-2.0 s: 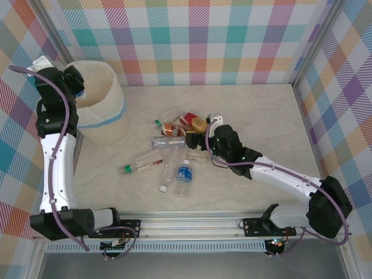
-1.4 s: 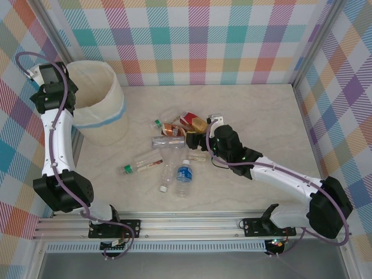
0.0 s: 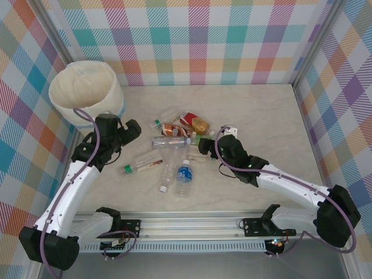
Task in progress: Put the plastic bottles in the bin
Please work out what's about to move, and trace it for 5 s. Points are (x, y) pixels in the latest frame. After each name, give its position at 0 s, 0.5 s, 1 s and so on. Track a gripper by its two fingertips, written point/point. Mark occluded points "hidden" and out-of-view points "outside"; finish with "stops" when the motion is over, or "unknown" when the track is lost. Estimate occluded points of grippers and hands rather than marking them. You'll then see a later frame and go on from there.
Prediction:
green-capped bottle with white label: (144, 162) (144, 162) (144, 162) (144, 162) (143, 163) (137, 162) (132, 152) (139, 124) (136, 84) (108, 63) (88, 71)
robot's left gripper: (116, 138)/(135, 126) (133, 177)/(142, 157) (144, 172)/(144, 151) (145, 172)/(142, 153) (142, 173)/(141, 161) (136, 173)/(135, 161) (122, 158)/(126, 146) (136, 122)/(144, 114) (138, 80)/(148, 75) (97, 52)/(107, 45) (73, 69)/(83, 59)
robot's right gripper: (203, 140)/(223, 142) (200, 144)/(220, 145) (201, 145)/(221, 145) (204, 144)/(224, 144) (206, 145)/(227, 145) (206, 145)/(227, 144) (204, 141)/(225, 140) (202, 139)/(223, 138) (201, 137)/(222, 136) stops

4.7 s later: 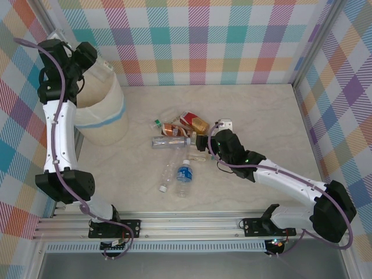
green-capped bottle with white label: (90, 60) (87, 81) hidden hidden hidden hidden hidden hidden hidden hidden hidden
clear bottle with green cap: (201, 155) (201, 155) (201, 155) (201, 155) (201, 155) (201, 155) (201, 155) (201, 155) (201, 155) (198, 151) (190, 141)
robot's left gripper: (79, 57)/(89, 48) (72, 79)/(82, 70) (79, 92)/(94, 77) (83, 85)/(98, 69) (109, 86)/(125, 73) (112, 99)/(128, 86) (113, 102)/(128, 89) (110, 108)/(125, 94) (119, 117)/(133, 104) (139, 126)/(150, 116) (170, 132)/(181, 129)
robot's right gripper: (200, 136)/(221, 135) (202, 135)/(223, 134) (204, 137)/(225, 137) (206, 145)/(227, 146) (204, 162)/(222, 154) (208, 165)/(219, 151) (210, 166)/(215, 151) (211, 165)/(213, 154) (212, 166)/(214, 159) (206, 159)/(210, 153) (197, 153)/(202, 147)

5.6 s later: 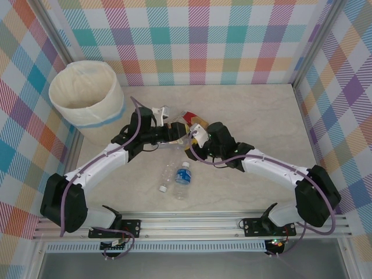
clear bottle with green cap: (181, 130) (176, 128) (157, 112) (120, 82) (87, 78) hidden hidden hidden hidden hidden hidden
robot's left gripper: (180, 132)/(188, 130) (176, 128)/(183, 126) (155, 110)/(163, 108) (116, 83)/(126, 78) (76, 77)/(87, 70) (67, 91)/(75, 82) (85, 88)/(97, 75) (101, 85)/(118, 74) (127, 97)/(147, 91) (149, 136)/(168, 133) (154, 159)/(171, 157)
robot's right gripper: (185, 150)/(190, 144) (181, 148)/(192, 136) (193, 135)/(213, 127) (200, 130)/(222, 128) (201, 132)/(223, 130) (203, 132)/(224, 131) (203, 133)/(225, 132) (204, 133)/(225, 133) (207, 133)/(228, 136) (211, 142)/(231, 146) (210, 144)/(230, 148)

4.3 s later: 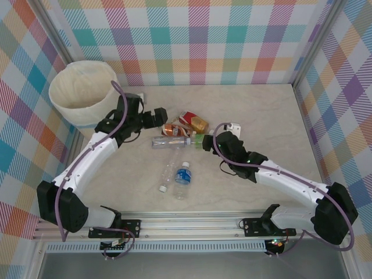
clear bottle with white cap: (170, 169) (170, 169) (170, 169) (170, 170) (170, 168) (165, 161) (144, 113) (98, 78) (71, 80) hidden hidden
robot's left gripper: (144, 118)/(163, 114) (151, 152)/(170, 149) (162, 161)/(178, 160) (165, 166)/(178, 165) (167, 164)/(178, 163) (162, 158)/(172, 158) (144, 109)/(154, 108) (84, 67)/(95, 62) (55, 74)/(66, 68) (41, 82)/(64, 71) (77, 75)/(100, 65)
robot's right gripper: (208, 137)/(229, 141) (210, 144)/(230, 148) (208, 147)/(228, 150) (208, 147)/(228, 151) (207, 147)/(227, 150) (206, 145)/(226, 148) (202, 140)/(222, 142) (202, 139)/(223, 141) (202, 139)/(223, 141) (202, 140)/(222, 142) (201, 146)/(221, 148)

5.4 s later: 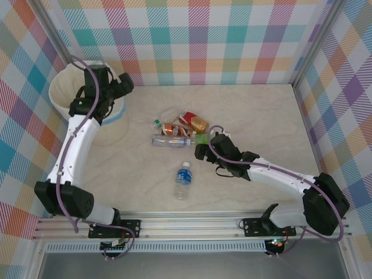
water bottle with blue label: (183, 181) (183, 181) (183, 181) (183, 181) (183, 181) (181, 180) (167, 153) (154, 127) (138, 103) (115, 90) (92, 77)
robot's left gripper: (104, 90)/(125, 80) (137, 126)/(158, 121) (165, 163)/(185, 164) (175, 176)/(195, 181) (173, 176)/(190, 181) (175, 177)/(187, 181) (175, 176)/(188, 179) (161, 144)/(174, 144) (135, 95)/(148, 91) (97, 73)/(110, 66) (68, 68)/(81, 59)
robot's right gripper: (199, 150)/(218, 153) (199, 149)/(218, 154) (204, 149)/(222, 156) (212, 151)/(231, 159) (215, 151)/(233, 158) (214, 151)/(233, 158) (213, 151)/(233, 158) (210, 146)/(228, 152) stops

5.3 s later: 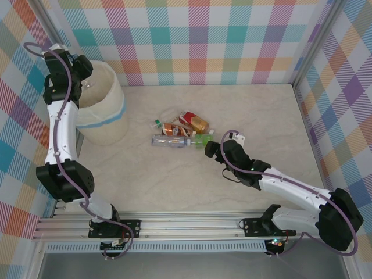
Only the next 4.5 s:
water bottle with blue label: (78, 69) (94, 79) (100, 89) (103, 98) stops
bottle with lime green label: (205, 141) (205, 141) (205, 141) (204, 141) (204, 141) (202, 142) (195, 143) (182, 133) (173, 132) (173, 136)
bluish clear cylindrical bottle: (171, 141) (171, 141) (171, 141) (171, 141) (170, 141) (168, 141) (165, 141) stops
robot's left gripper: (70, 70)/(82, 62) (83, 73)/(98, 63) (95, 73)/(114, 63) (111, 74)/(126, 63) (124, 101)/(137, 90) (125, 111)/(138, 99) (139, 122)/(151, 110) (164, 132)/(172, 121) (167, 132)/(176, 123) (169, 129)/(175, 124)
robot's right gripper: (210, 145)/(229, 151) (208, 147)/(227, 151) (198, 141)/(214, 131) (212, 148)/(222, 133) (218, 148)/(222, 135) (217, 149)/(218, 143) (210, 151)/(212, 146) (191, 149)/(194, 144) (178, 147)/(182, 143) (175, 153)/(181, 145)

